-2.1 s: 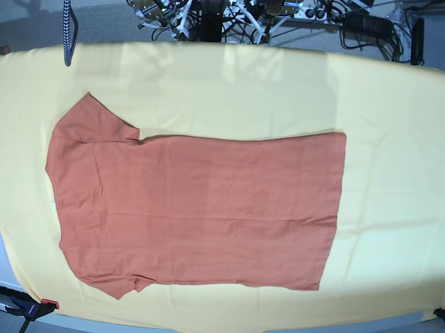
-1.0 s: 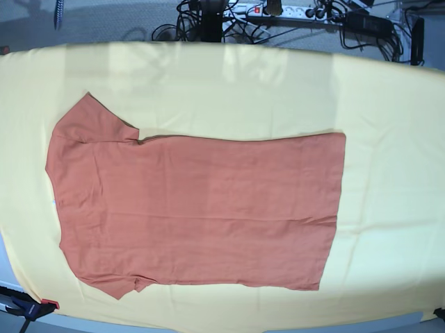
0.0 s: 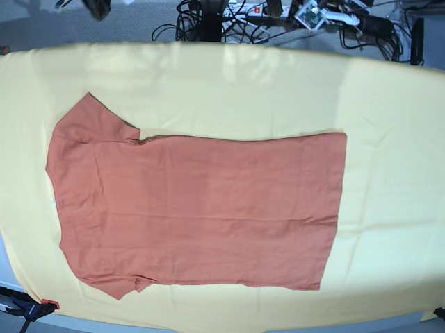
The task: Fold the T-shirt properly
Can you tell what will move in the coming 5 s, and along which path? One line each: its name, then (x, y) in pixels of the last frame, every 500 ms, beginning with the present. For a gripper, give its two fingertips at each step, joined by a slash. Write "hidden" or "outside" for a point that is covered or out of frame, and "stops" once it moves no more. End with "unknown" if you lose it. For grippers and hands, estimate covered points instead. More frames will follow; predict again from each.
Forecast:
salmon-red T-shirt: (190, 206) (190, 206) (190, 206) (190, 208) (190, 204) (188, 180) (186, 157) (185, 142) (186, 147) (186, 156) (186, 160)
robot's left gripper: (289, 25)/(288, 25) (317, 96)/(317, 96) (345, 140)/(338, 114) (322, 156)/(320, 139) (319, 147)/(319, 145) (326, 131)/(326, 129) (338, 95)/(338, 92) (335, 73)/(336, 71) (319, 86)/(320, 84) (315, 127)/(315, 125) (315, 146)/(315, 144)
robot's right gripper: (108, 16)/(107, 17) (136, 99)/(135, 100) (130, 101)/(114, 115) (109, 101)/(94, 114) (89, 118)/(83, 124) (65, 109)/(64, 110) (65, 57)/(63, 58) (63, 53)/(62, 55) (83, 96)/(82, 97) (74, 132)/(73, 133) (71, 139)/(70, 140)

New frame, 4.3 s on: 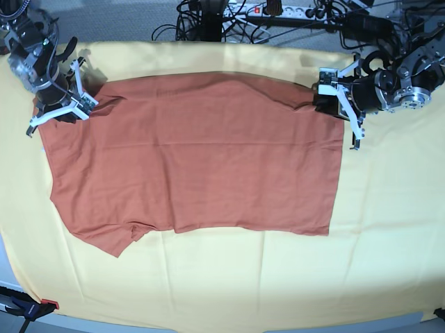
salmon-red T-shirt: (186, 154) (186, 158) (186, 163) stops
robot's left gripper: (317, 110)/(317, 108) (315, 140)/(315, 138) (318, 146)/(318, 144) (320, 154)/(318, 136) (329, 136)/(331, 108) (333, 116)/(336, 88) (335, 117)/(337, 90) (335, 115)/(335, 113) (335, 127)/(335, 110) (335, 132)/(335, 115) (333, 116)/(335, 98)
robot's right gripper: (78, 118)/(77, 120) (72, 137)/(71, 138) (70, 138)/(69, 140) (74, 140)/(60, 155) (66, 125)/(50, 146) (61, 95)/(47, 116) (62, 96)/(49, 117) (53, 109)/(52, 111) (59, 104)/(48, 118) stops

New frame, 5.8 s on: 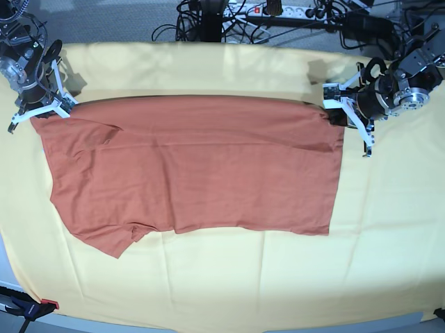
salmon-red T-shirt: (184, 165) (179, 148) (179, 135) (179, 135) (179, 135) (179, 135) (180, 135) (184, 136) (187, 137) (187, 137) (190, 142)
robot's left gripper: (332, 125)/(332, 123) (346, 88)/(346, 87) (346, 82)/(348, 71) (358, 144)/(354, 118) (378, 229)/(361, 217) (350, 199)/(337, 198) (311, 199)/(301, 197) (325, 204)/(324, 204) (321, 205)/(320, 205) stops
robot's right gripper: (49, 115)/(48, 116) (39, 74)/(39, 75) (45, 57)/(41, 64) (46, 84)/(34, 106) (42, 98)/(28, 119) (45, 102)/(30, 122) (47, 126)/(29, 145) (63, 162)/(41, 175) (74, 212)/(54, 216) (64, 214)/(47, 209) (72, 215)/(70, 214)

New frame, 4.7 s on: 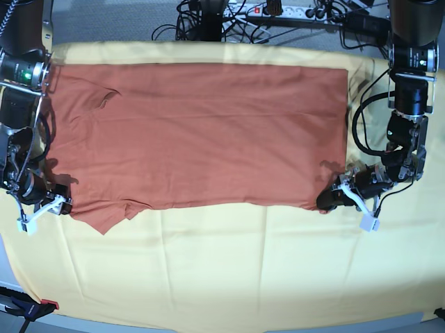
salmon-red T-shirt: (188, 137) (192, 146) (190, 153) (187, 154) (186, 145) (185, 140) (180, 133) stops
robot's left gripper: (321, 206)/(320, 206) (323, 209)/(321, 209) (320, 236)/(319, 236) (307, 216)/(306, 215) (322, 210)/(322, 209) (336, 202)/(335, 202) (329, 166)/(328, 166) (329, 161)/(328, 160) (333, 162)/(322, 154) stops
robot's right gripper: (79, 211)/(63, 207) (69, 218)/(67, 218) (69, 221)/(67, 220) (71, 214)/(69, 214) (64, 196)/(63, 196) (57, 197)/(55, 197) (60, 189)/(58, 190) (59, 189)/(58, 189) (77, 210)/(59, 213) (97, 208)/(77, 211) (94, 209)/(92, 209)

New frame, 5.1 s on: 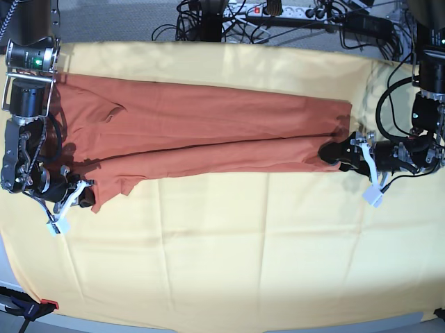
robot's left gripper: (333, 164)/(322, 156) (333, 164)/(322, 156) (333, 164)/(322, 156) (333, 164)/(322, 156) (350, 180)/(338, 172) (382, 200)/(371, 191) (432, 212)/(421, 209) (391, 162)/(380, 160) (352, 148)/(342, 146) (316, 140)/(309, 136) (330, 152)/(329, 151)
robot's right gripper: (98, 208)/(96, 208) (89, 195)/(87, 196) (83, 153)/(82, 154) (79, 128)/(78, 130) (70, 123)/(68, 124) (64, 134)/(50, 148) (86, 141)/(85, 142) (89, 127)/(88, 128) stops

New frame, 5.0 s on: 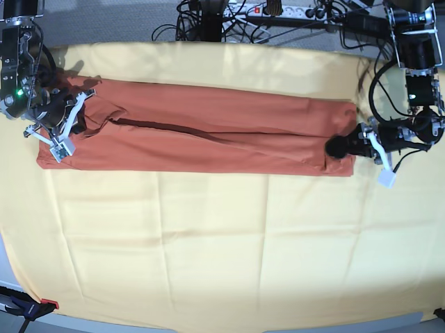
salmon-red T-shirt: (188, 129) (186, 129) (167, 129) (147, 127) stops
robot's left gripper: (330, 152)/(329, 151) (329, 153)/(328, 153) (287, 153)/(286, 152) (215, 146)/(214, 144) (199, 154)/(189, 144) (205, 166)/(205, 166) (234, 158)/(233, 157) (203, 135)/(203, 135) stops
robot's right gripper: (90, 128)/(89, 129) (90, 129)/(90, 129) (90, 130)/(89, 131) (90, 130)/(89, 130) (90, 130)/(89, 130) (90, 130)/(89, 130) (90, 131)/(90, 131) (91, 142)/(90, 142) (49, 156)/(25, 158) (44, 128)/(28, 124) (68, 118)/(58, 116)

